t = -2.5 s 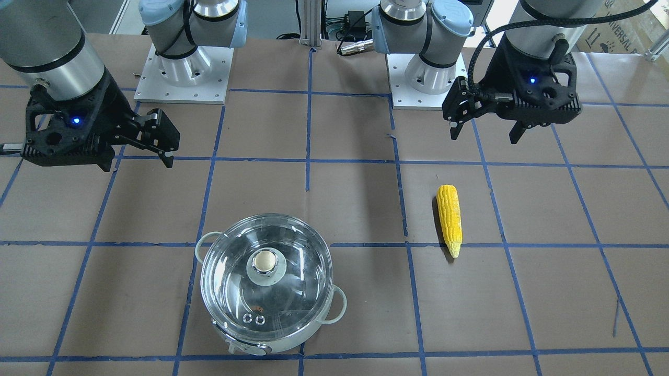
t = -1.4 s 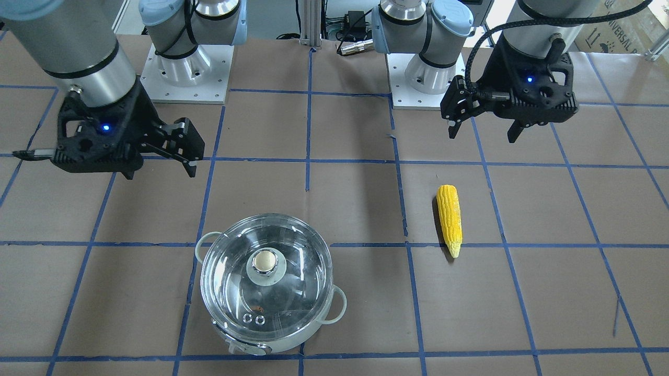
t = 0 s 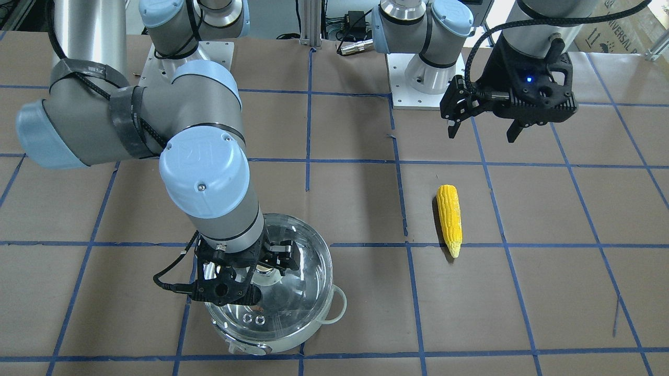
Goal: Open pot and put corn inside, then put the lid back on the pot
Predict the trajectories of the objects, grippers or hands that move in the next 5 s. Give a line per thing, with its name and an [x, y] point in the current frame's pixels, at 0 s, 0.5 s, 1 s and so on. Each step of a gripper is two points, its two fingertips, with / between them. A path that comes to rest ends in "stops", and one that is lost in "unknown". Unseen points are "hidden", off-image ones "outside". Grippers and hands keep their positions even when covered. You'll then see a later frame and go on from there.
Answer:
glass pot lid: [267, 275] [267, 275] [267, 275] [267, 275] [267, 274] [248, 254] [220, 223] [185, 196] [165, 182] [154, 173] [143, 165]
robot's left gripper: [507, 139]/[453, 135] [507, 139]/[453, 135] [507, 139]/[453, 135] [507, 139]/[453, 135] [507, 139]/[453, 136] [502, 152]/[449, 148] [484, 184]/[439, 180] [483, 199]/[445, 195] [466, 209]/[432, 205] [462, 212]/[432, 209] [455, 217]/[439, 215]
robot's right gripper: [281, 271]/[231, 266] [284, 272]/[235, 268] [286, 270]/[241, 266] [281, 269]/[249, 266] [277, 267]/[252, 265] [275, 257]/[249, 255] [245, 214]/[215, 212] [188, 175]/[155, 173] [167, 152]/[137, 149] [154, 151]/[125, 148] [153, 150]/[124, 147]

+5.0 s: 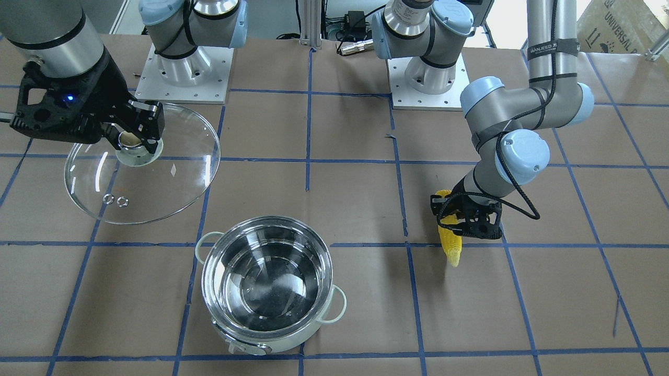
glass pot lid: [142, 164] [142, 164] [141, 164] [139, 172] [144, 194] [135, 202] [107, 178] [110, 166] [114, 154] [126, 157] [145, 173]
yellow corn cob: [448, 227] [391, 247] [333, 268] [291, 282] [280, 285] stops
robot's left gripper: [453, 218]/[439, 216] [411, 232]/[400, 231] [339, 253]/[326, 253] [289, 264]/[276, 263] [296, 273]/[272, 271] [323, 266]/[274, 265] [419, 219]/[367, 218] [493, 137]/[441, 137] [485, 132]/[433, 132] [491, 143]/[437, 142] [503, 136]/[449, 133]
robot's right gripper: [153, 150]/[124, 147] [153, 150]/[124, 147] [153, 151]/[123, 147] [152, 156]/[122, 153] [159, 194]/[130, 191] [142, 187]/[111, 184] [111, 110]/[76, 106] [125, 122]/[91, 120] [129, 129]/[95, 127] [124, 136]/[90, 133] [133, 133]/[99, 130]

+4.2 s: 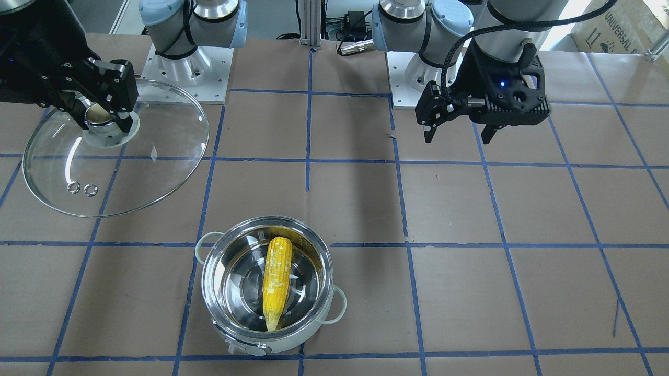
glass pot lid: [116, 148] [135, 164] [154, 180] [172, 195] [205, 219] [237, 242] [261, 260] [261, 264] [262, 269] [262, 272] [262, 275]
robot's left gripper: [482, 142]/[430, 141] [503, 137]/[448, 136] [502, 136]/[448, 133] [501, 134]/[447, 132] [497, 133]/[444, 131] stops
robot's right gripper: [127, 131]/[92, 128] [127, 133]/[92, 130] [137, 154]/[104, 151] [183, 182]/[150, 180] [250, 220]/[220, 220] [265, 243]/[236, 245] [271, 253]/[243, 255] [272, 258]/[245, 259] [273, 264]/[247, 266] [274, 266]/[247, 268] [280, 269]/[239, 271]

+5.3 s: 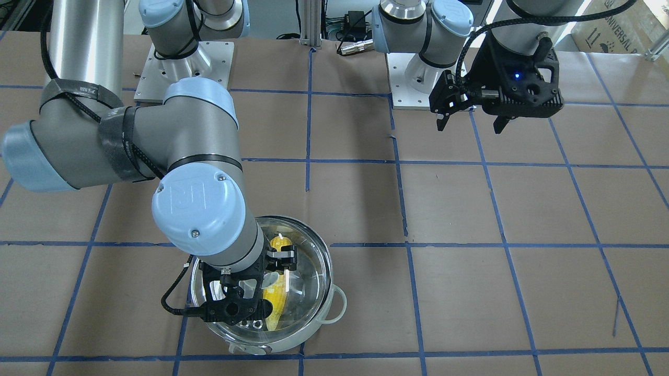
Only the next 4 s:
robot's right gripper: [279, 269]/[240, 271] [276, 269]/[244, 270] [273, 268]/[247, 268] [276, 266]/[249, 267] [278, 267]/[250, 268] [279, 269]/[244, 270] [237, 275]/[190, 275] [141, 246]/[77, 244] [153, 196]/[95, 194]

